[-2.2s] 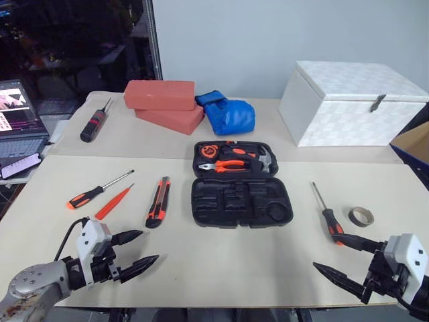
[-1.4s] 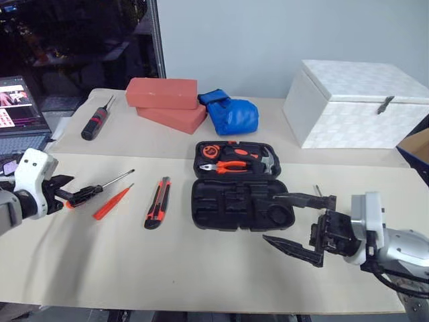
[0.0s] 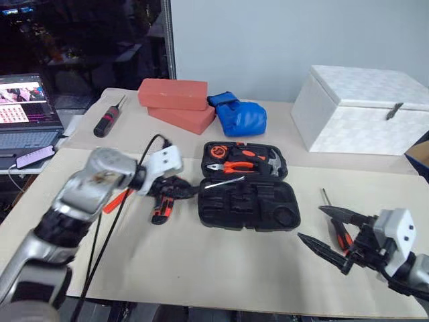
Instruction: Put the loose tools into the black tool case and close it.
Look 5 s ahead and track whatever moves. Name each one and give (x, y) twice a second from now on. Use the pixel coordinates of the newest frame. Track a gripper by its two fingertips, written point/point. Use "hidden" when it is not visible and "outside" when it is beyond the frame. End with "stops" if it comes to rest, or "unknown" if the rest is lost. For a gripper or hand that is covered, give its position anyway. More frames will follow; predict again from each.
black and orange screwdriver: (203, 187) (225, 180) (230, 183) (231, 184) stops
black and orange screwdriver: (338, 225) (339, 225) (339, 225) (338, 225) (340, 226) (338, 226) (340, 226) (317, 209) (287, 186) (265, 192) (260, 199)
left gripper: (196, 188)/(199, 191) (225, 179)/(226, 183) (230, 181)/(231, 186) (230, 179)/(231, 183) (232, 182)/(233, 185) (234, 187)/(235, 190) (224, 191)/(230, 220) (211, 193)/(219, 227) (199, 195)/(206, 226) (186, 198)/(196, 228) (180, 199)/(191, 229)
right gripper: (319, 207)/(298, 233) (329, 212)/(306, 238) (324, 206)/(301, 231) (318, 201)/(294, 226) (328, 200)/(300, 221) (322, 196)/(296, 221) (353, 204)/(326, 220) (332, 198)/(316, 209) (296, 187)/(294, 195) (273, 190)/(273, 197) (267, 193)/(267, 198)

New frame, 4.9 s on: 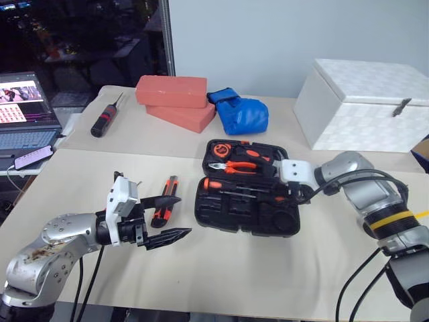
orange voltage tester: (121, 197) (121, 197) (120, 199) (119, 199) (152, 199) (193, 198) (226, 199) stops
left gripper: (181, 199)/(192, 229) (177, 198)/(188, 227) (149, 197)/(165, 221) (104, 184)/(126, 197) (141, 191)/(156, 201) (185, 194)/(191, 200) (221, 197)/(220, 201) (228, 186)/(228, 190) (233, 182)/(234, 185) (228, 194)/(229, 197) (221, 185)/(221, 188)
right gripper: (268, 195)/(268, 201) (261, 187)/(261, 190) (250, 197)/(250, 200) (261, 191)/(251, 228) (285, 201)/(271, 237) (313, 210)/(295, 245) (335, 215)/(314, 250) (332, 215)/(310, 249) (329, 216)/(307, 249) (324, 215)/(305, 250) (315, 213)/(297, 246)

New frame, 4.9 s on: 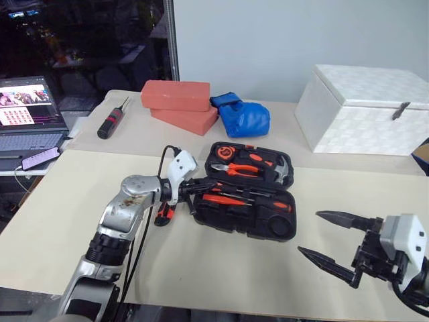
orange and black utility knife: (168, 201) (167, 202) (166, 203) (168, 202) (168, 201) (225, 197) (241, 220) (232, 216) (231, 219) stops
roll of black tape: (377, 227) (374, 226) (371, 225) hidden hidden (385, 233) (381, 231) (380, 230) stops
left gripper: (217, 181)/(217, 184) (232, 197)/(232, 200) (213, 192)/(218, 195) (156, 173)/(175, 180) (160, 200)/(174, 205) (216, 195)/(222, 209) (227, 213)/(234, 229) (225, 206)/(227, 218) (238, 188)/(242, 199) (227, 208)/(228, 211) (226, 197)/(227, 200)
right gripper: (316, 213)/(298, 247) (314, 212)/(297, 245) (315, 214)/(298, 248) (310, 202)/(297, 238) (308, 191)/(299, 230) (320, 213)/(308, 252) (329, 222)/(313, 260) (331, 222)/(315, 261) (326, 219)/(310, 258) (330, 220)/(314, 258) (356, 212)/(328, 235)

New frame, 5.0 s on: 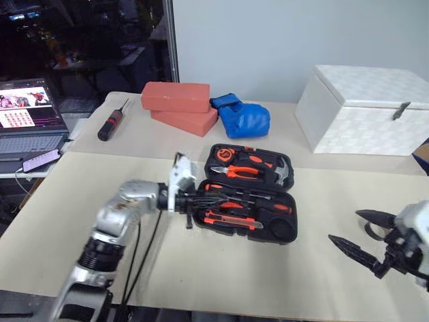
black tool case: (247, 194) (249, 195) (248, 194) (248, 194) (251, 195) (248, 194) (249, 193) (247, 193) (244, 193) (227, 179) (227, 178)
black and orange screwdriver: (232, 191) (234, 192) (234, 191) (233, 191) (236, 191) (234, 191) (235, 191) (233, 190) (229, 191) (212, 189) (211, 189)
black and orange screwdriver: (259, 204) (261, 205) (261, 204) (261, 204) (263, 205) (261, 204) (262, 203) (261, 203) (258, 205) (243, 199) (240, 200)
orange voltage tester: (224, 203) (226, 203) (225, 203) (225, 203) (227, 203) (226, 203) (227, 202) (224, 202) (221, 203) (204, 203) (203, 202)
orange and black utility knife: (229, 219) (231, 221) (231, 221) (231, 221) (233, 221) (232, 220) (233, 219) (230, 219) (227, 220) (212, 220) (209, 218)
roll of black tape: (377, 230) (379, 231) (376, 230) (357, 226) (284, 222) (284, 229) (284, 229) (282, 229) (280, 230) (264, 221) (261, 223)
left gripper: (226, 197)/(227, 200) (249, 189)/(252, 212) (251, 189)/(254, 212) (244, 192)/(247, 214) (208, 207)/(209, 230) (203, 209)/(204, 233) (195, 168)/(204, 180) (225, 158)/(225, 162) (217, 156)/(217, 160) (184, 149)/(184, 152) (181, 152)/(181, 155)
right gripper: (356, 212)/(328, 235) (376, 211)/(355, 231) (372, 221)/(364, 234) (353, 225)/(351, 234) (279, 225)/(278, 233) (284, 227)/(282, 236) (274, 199)/(269, 211) (287, 166)/(287, 169) (285, 166)/(285, 170) (273, 154)/(274, 157) (282, 163)/(282, 166)

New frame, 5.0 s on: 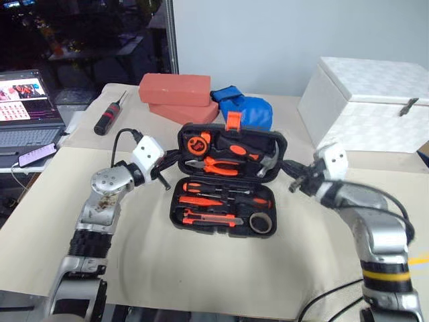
black tool case: (227, 178) (221, 215) (218, 209) (211, 191) (204, 176) (203, 176) (202, 176) (200, 175) stops
left gripper: (181, 152)/(181, 155) (113, 199)/(115, 213) (180, 208)/(180, 211) (187, 199)/(188, 202) (194, 192)/(194, 195) stops
right gripper: (282, 163)/(282, 166) (311, 229)/(309, 233) (251, 240)/(251, 242) (242, 221)/(241, 224) (233, 204)/(233, 207) (222, 196)/(222, 199) (221, 194)/(221, 197) (220, 196)/(220, 199) (212, 196)/(212, 199) (212, 192)/(212, 195) (216, 188)/(216, 191)

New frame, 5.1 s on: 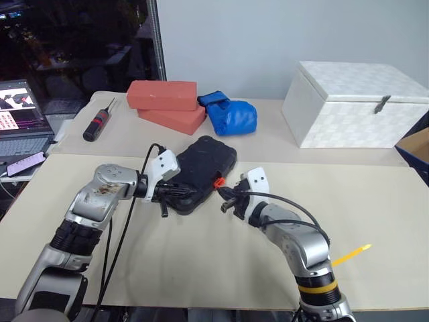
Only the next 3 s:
black tool case: (198, 175) (199, 175) (192, 175) (185, 176) (185, 175) stops
left gripper: (196, 191)/(196, 193) (198, 191)/(198, 193) (199, 194)/(199, 197) (201, 199)/(201, 201) (200, 197)/(200, 200) (192, 182)/(192, 184) (188, 181)/(188, 184)
right gripper: (217, 188)/(217, 191) (224, 184)/(224, 187) (211, 179)/(211, 182) (204, 175)/(204, 178) (226, 180)/(226, 182) (216, 180)/(216, 183) (207, 181)/(207, 184)

